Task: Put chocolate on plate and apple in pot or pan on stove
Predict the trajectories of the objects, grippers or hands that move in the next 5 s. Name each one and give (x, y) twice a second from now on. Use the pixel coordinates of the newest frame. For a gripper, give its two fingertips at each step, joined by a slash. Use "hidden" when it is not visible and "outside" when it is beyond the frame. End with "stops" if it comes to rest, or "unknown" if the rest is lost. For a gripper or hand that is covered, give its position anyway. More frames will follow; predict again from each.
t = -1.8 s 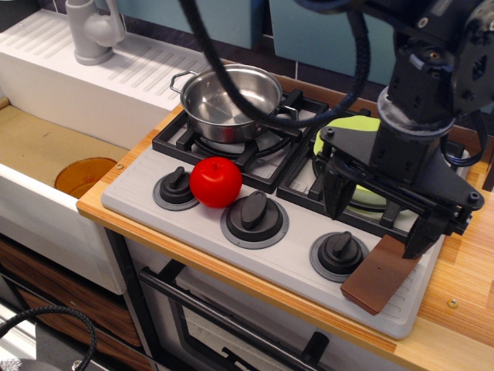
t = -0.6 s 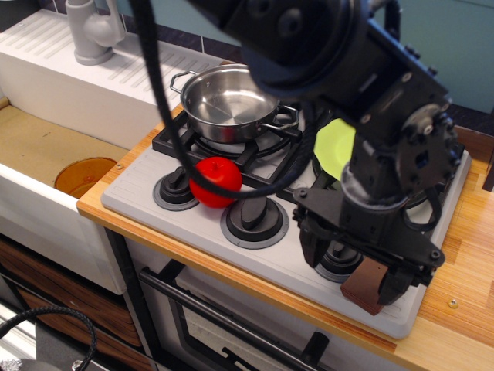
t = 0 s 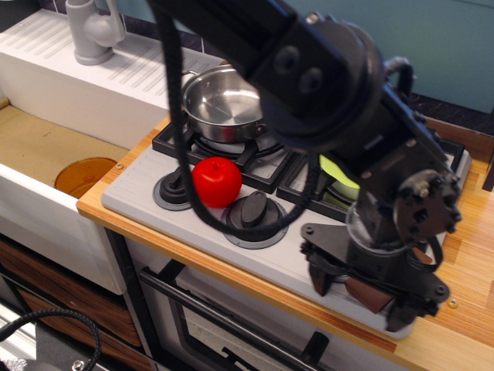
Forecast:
brown chocolate bar: (381, 274) (386, 278) (384, 280) (383, 243) (367, 153) (353, 114) (348, 129) (355, 148) (362, 151) stops
black robot gripper: (321, 294)/(393, 329) (338, 304)/(406, 342) (337, 310)/(396, 344) (336, 273)/(390, 305) (324, 179)/(373, 207) (315, 136)/(359, 161) (310, 139)/(357, 164) (307, 140)/(363, 170) (304, 130)/(364, 165) (301, 128)/(361, 163) (287, 117)/(347, 152)

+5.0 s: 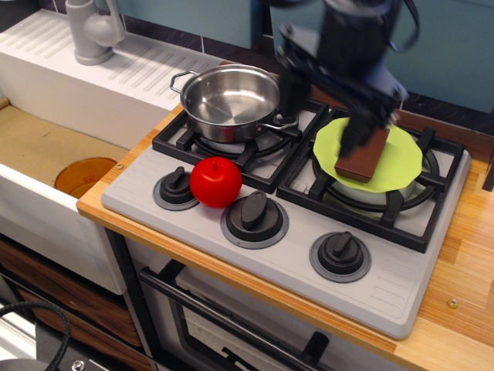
red apple: (215, 182) (215, 182) (215, 182) (216, 182) (217, 180) (214, 182) (210, 186) (217, 182) (221, 178) (212, 145) (203, 113)
black robot gripper: (287, 117)/(347, 152) (210, 101)/(260, 141) (180, 111)/(225, 150) (175, 131)/(217, 167) (182, 145)/(228, 182) (187, 157)/(234, 194) (187, 165)/(233, 203) (184, 172)/(231, 209) (187, 175)/(228, 206) (177, 141)/(220, 174) (168, 108)/(212, 141)

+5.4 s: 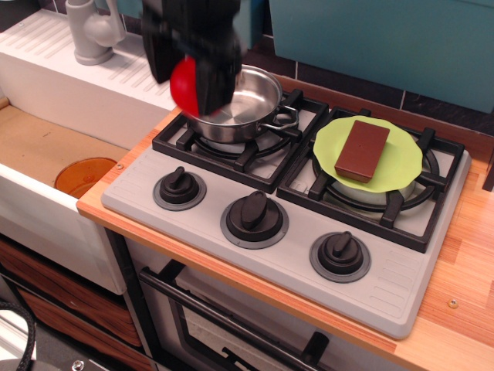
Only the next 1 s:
red apple: (196, 87) (220, 39) (235, 46)
black robot gripper: (161, 81)/(206, 114) (187, 35)/(226, 63) (203, 43)/(240, 68)

